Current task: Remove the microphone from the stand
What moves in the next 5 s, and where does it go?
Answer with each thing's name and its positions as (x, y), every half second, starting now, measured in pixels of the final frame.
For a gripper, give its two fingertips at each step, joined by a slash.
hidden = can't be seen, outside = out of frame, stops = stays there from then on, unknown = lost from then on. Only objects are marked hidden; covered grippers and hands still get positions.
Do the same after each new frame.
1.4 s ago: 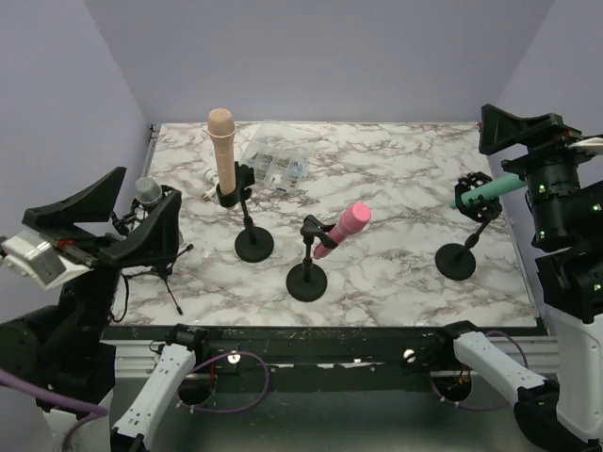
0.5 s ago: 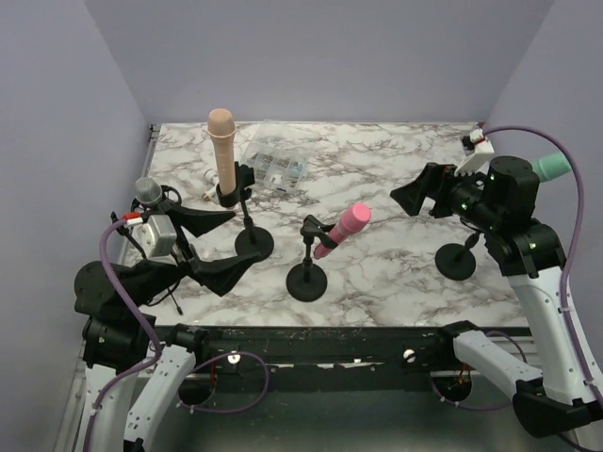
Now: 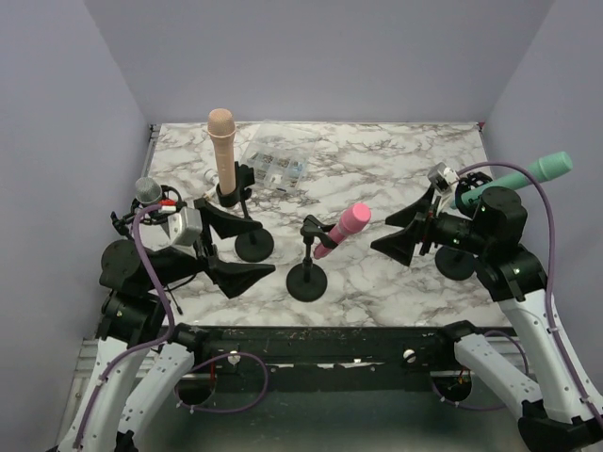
pink microphone: (345, 229) (346, 228) (346, 227) (347, 225) (346, 226) (346, 228) (349, 228) (366, 226) (378, 225) (368, 228) (370, 223)
robot's left gripper: (261, 223)/(274, 263) (285, 226)/(295, 261) (290, 218)/(306, 247) (292, 213)/(310, 239) (304, 210)/(319, 240) (316, 215)/(328, 247) (321, 225)/(323, 230) (317, 226)/(320, 233) (314, 224)/(318, 232) (310, 219)/(321, 240) (300, 216)/(318, 249)
robot's right gripper: (373, 241)/(386, 219) (341, 246)/(352, 219) (335, 232)/(352, 207) (337, 225)/(346, 212) (336, 229)/(345, 214) (337, 230)/(345, 215) (337, 232)/(345, 217) (353, 229)/(365, 216) (368, 216)/(385, 212) (357, 214)/(375, 212) (359, 199)/(376, 199)

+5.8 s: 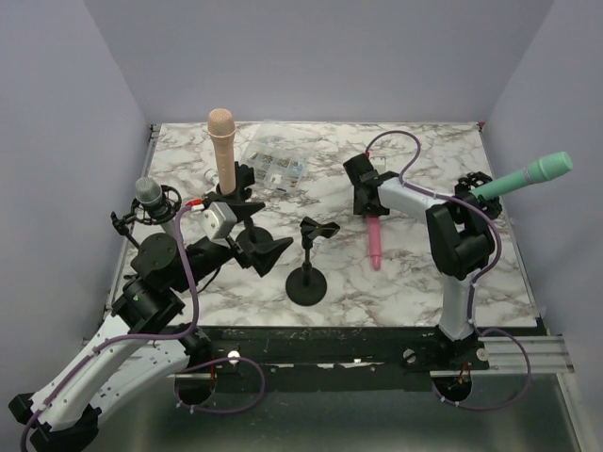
black stand with spring clip: (309, 266) (309, 266) (309, 266) (309, 266) (309, 266) (309, 266) (309, 269) (308, 272) (308, 272) (308, 271) (307, 244)
robot's left gripper: (266, 205)/(292, 237) (267, 205)/(293, 237) (270, 205)/(296, 236) (271, 205)/(297, 236) (272, 205)/(298, 236) (272, 205)/(298, 236) (273, 205)/(299, 236) (273, 205)/(299, 235) (258, 190)/(287, 224) (255, 199)/(284, 233) (256, 201)/(284, 235)
robot's right gripper: (365, 212)/(381, 213) (359, 208)/(382, 209) (343, 187)/(372, 188) (327, 206)/(339, 197) (308, 225)/(313, 212) (306, 229)/(309, 221) (309, 245)/(313, 240) (307, 250)/(320, 239) (306, 257)/(316, 226) (297, 274)/(307, 243) (305, 251)/(315, 234)

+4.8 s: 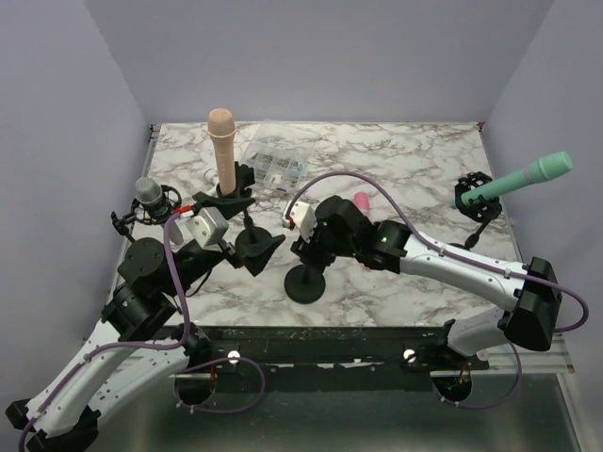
black stand with spring clip: (306, 268) (307, 216) (326, 160) (340, 143) (351, 129) stops
peach microphone: (223, 153) (223, 153) (223, 153) (223, 153) (223, 153) (223, 153) (223, 153) (223, 153) (225, 154) (231, 157) (243, 180)
robot's left gripper: (256, 200)/(284, 234) (252, 201)/(281, 234) (234, 199)/(267, 231) (231, 199)/(264, 229) (225, 197)/(260, 224) (212, 195)/(251, 216) (190, 193)/(232, 204) (196, 158)/(241, 162) (214, 150)/(249, 154) (233, 157)/(246, 162) (249, 177)/(260, 186)
robot's right gripper: (302, 257)/(310, 240) (306, 222)/(320, 208) (326, 142)/(343, 137) (351, 118)/(368, 115) (350, 116)/(366, 114) (337, 108)/(368, 103) (277, 140)/(304, 126) (271, 185)/(283, 166) (282, 194)/(294, 172) (277, 206)/(285, 184) (277, 209)/(280, 184)

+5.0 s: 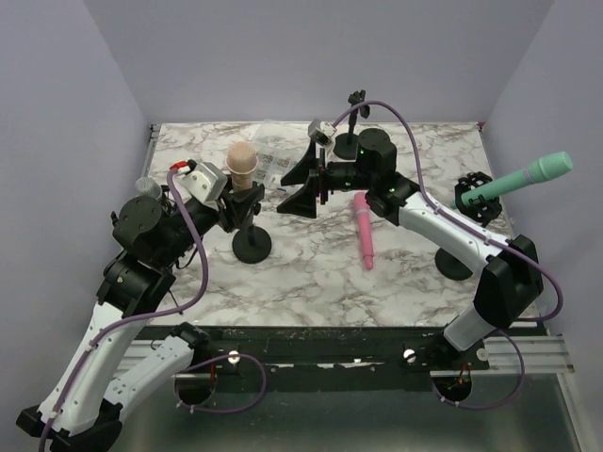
peach microphone: (243, 180) (243, 179) (221, 166) (213, 165) (210, 163) (214, 165) (219, 167) (235, 166) (256, 168) (269, 169) (272, 167)
black stand with ring holder: (250, 228) (241, 234) (234, 234) (234, 233) (235, 233) (237, 234) (239, 236) (248, 236) (264, 237) (274, 237) (274, 237)
robot's left gripper: (248, 176)/(260, 186) (249, 176)/(260, 186) (219, 163)/(233, 167) (213, 162)/(227, 164) (208, 175)/(236, 177) (174, 195)/(217, 198) (163, 210)/(206, 213) (195, 212)/(234, 223) (244, 212)/(273, 237) (234, 216)/(264, 243) (238, 213)/(268, 237)
robot's right gripper: (277, 209)/(280, 184) (262, 208)/(263, 183) (259, 204)/(265, 181) (261, 202)/(268, 178) (232, 222)/(250, 194) (210, 210)/(232, 185) (217, 208)/(231, 193) (254, 205)/(261, 189) (270, 219)/(272, 202) (273, 214)/(289, 185) (250, 185)/(279, 163)

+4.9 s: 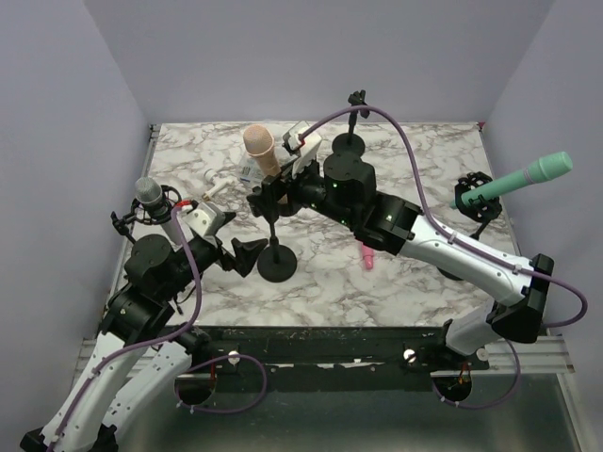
peach microphone: (270, 168) (278, 165) (291, 167) (294, 171) (313, 162) (336, 149) (341, 183) (342, 213) (340, 223) stops
robot's left gripper: (236, 214)/(267, 238) (239, 204)/(269, 226) (258, 189)/(282, 216) (280, 198)/(288, 212) (274, 205)/(280, 216) (268, 201)/(278, 214) (262, 199)/(277, 217) (257, 196)/(277, 221) (233, 180)/(265, 207) (252, 179)/(270, 190) (265, 189)/(272, 192)
robot's right gripper: (250, 193)/(278, 169) (259, 176)/(272, 166) (274, 185)/(284, 173) (273, 189)/(281, 176) (267, 173)/(276, 161) (323, 128)/(339, 122) (331, 188)/(344, 185) (338, 224)/(349, 223) (334, 227)/(351, 226) (329, 221)/(351, 218) (330, 200)/(353, 196)

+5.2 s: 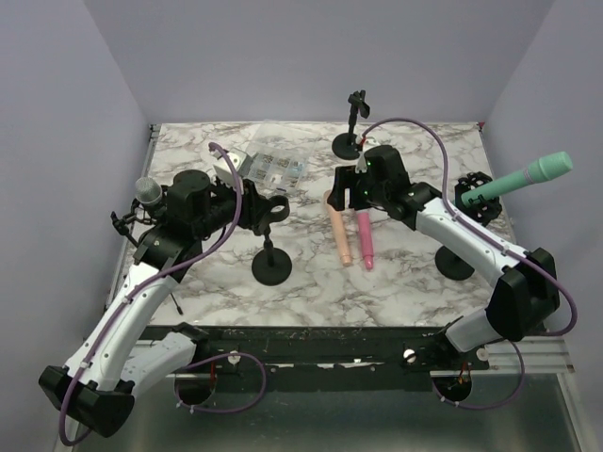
grey microphone: (160, 211) (160, 211) (160, 211) (160, 211) (160, 211) hidden hidden hidden (121, 180) (200, 209) (279, 237)
robot's left gripper: (266, 199)/(272, 202) (266, 210)/(272, 212) (238, 183)/(271, 196) (154, 188)/(201, 187) (120, 199)/(165, 184) (125, 196)/(164, 179) (136, 192)/(156, 183) (94, 155)/(119, 142) (77, 159)/(102, 148) (228, 169)/(242, 175) (269, 199)/(276, 203)
robot's right gripper: (329, 200)/(352, 196) (327, 207)/(349, 204) (321, 202)/(344, 197) (296, 208)/(319, 197) (294, 210)/(317, 200) (297, 212)/(321, 201) (298, 213)/(321, 202) (298, 214)/(322, 203) (296, 216)/(318, 204) (295, 233)/(298, 208) (279, 245)/(276, 228)

